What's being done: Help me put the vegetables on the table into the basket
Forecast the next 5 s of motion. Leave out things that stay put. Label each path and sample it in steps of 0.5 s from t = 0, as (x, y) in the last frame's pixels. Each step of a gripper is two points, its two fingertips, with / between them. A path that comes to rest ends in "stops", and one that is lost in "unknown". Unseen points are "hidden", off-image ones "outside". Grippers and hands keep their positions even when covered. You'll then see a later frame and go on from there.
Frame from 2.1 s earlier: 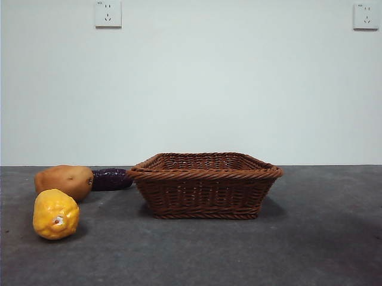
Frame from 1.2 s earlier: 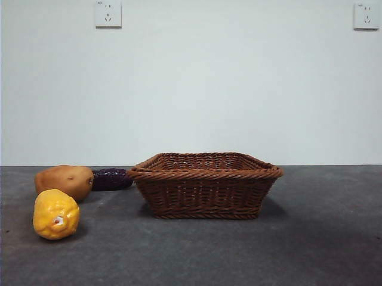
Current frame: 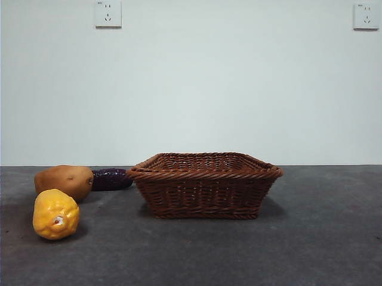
brown wicker basket: (204, 185) (204, 185) (204, 185) (204, 185) (204, 185) (204, 185) (217, 180) (256, 51) (275, 15) stops
left gripper: outside outside outside outside outside outside (0, 30)/(13, 6) (13, 118)/(60, 93) (19, 184)/(90, 162) (11, 212)/(91, 196) (31, 215)/(75, 204)
right gripper: outside outside outside (265, 65)/(309, 93) (234, 153)/(278, 167) (241, 176)/(266, 180) (242, 168)/(252, 170) outside outside outside outside

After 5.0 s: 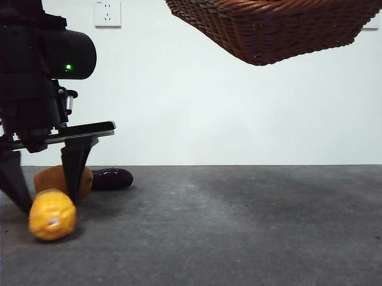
brown wicker basket: (275, 13) (276, 9) (273, 97) (257, 141) (222, 159) (227, 161) (255, 104) (265, 109) (266, 114) (264, 115) (270, 120)
yellow bumpy squash: (53, 215) (50, 210) (84, 85) (155, 23) (210, 126) (223, 152) (263, 101) (285, 100) (297, 110) (300, 110) (305, 114)
left gripper: (32, 214)/(75, 204) (41, 199)/(76, 203) (73, 70)/(110, 75) (145, 1)/(181, 1) (200, 120)/(235, 122) (164, 93)/(225, 56) (38, 71)/(90, 63) (25, 150)/(86, 136) (29, 165)/(89, 143) (30, 195)/(90, 175) (44, 189)/(88, 173)
right gripper: outside outside (285, 82)/(295, 80) (266, 121)/(277, 120) (246, 132)/(258, 130) (243, 131)/(255, 129) (264, 84)/(276, 81) (277, 83)/(289, 80) (273, 91)/(286, 88) (271, 90)/(284, 86) (276, 93)/(289, 90)

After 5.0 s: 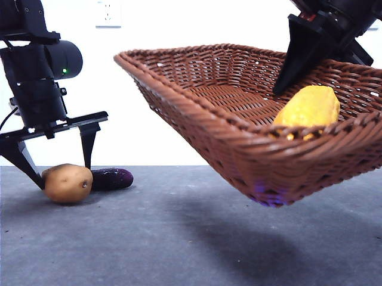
brown wicker basket: (270, 120) (273, 151) (243, 171) (238, 164) (241, 155) (262, 102) (294, 37) (297, 43) (298, 47) (292, 90) (275, 109)
yellow bumpy squash: (305, 114) (287, 141) (245, 157) (234, 151) (238, 142) (248, 113) hidden hidden hidden hidden hidden
brown potato: (67, 183) (76, 35) (147, 26) (183, 125) (194, 119) (197, 95) hidden hidden hidden hidden hidden
purple eggplant: (89, 180) (89, 180) (89, 180) (89, 180) (89, 180) (89, 180) (89, 180) (88, 180) (82, 167) hidden (188, 46)
left gripper: (44, 189)/(88, 173) (53, 39)/(95, 24) (126, 25)/(167, 25) (162, 120)/(201, 111) (140, 99)/(175, 76) (72, 70)/(94, 68) (90, 136)/(106, 142) (96, 169)/(108, 174) (92, 164)/(101, 168) outside (196, 41)/(212, 43)
right gripper: (276, 94)/(289, 90) (276, 123)/(288, 120) (251, 138)/(264, 135) (247, 133)/(260, 131) (250, 128)/(262, 125) (260, 110)/(273, 108) outside outside outside (289, 116)/(301, 114) (280, 100)/(292, 98)

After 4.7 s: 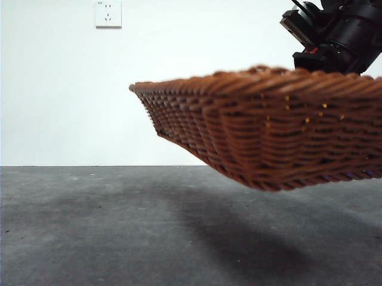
brown wicker basket: (285, 124) (266, 97) (262, 105) (259, 118) (283, 130) (318, 156) (318, 186) stops
yellow bumpy squash: hidden hidden hidden hidden hidden (324, 153) (328, 183) hidden hidden hidden hidden
brown potato: hidden hidden hidden hidden (244, 107) (287, 140) (294, 170) (297, 172) stops
purple eggplant: hidden (188, 46) hidden hidden (251, 110) (295, 141) (298, 173) (300, 176) stops
left gripper: outside (196, 41)/(212, 44) (200, 77)/(221, 80) outside outside outside outside outside outside outside outside
right gripper: (289, 116)/(301, 114) (271, 87)/(284, 84) (268, 96)/(281, 94) (268, 102)/(280, 100) (297, 111)/(308, 111) (338, 142)/(347, 143) (338, 175)/(348, 176) (330, 175)/(365, 180) (348, 70)/(380, 82) outside outside

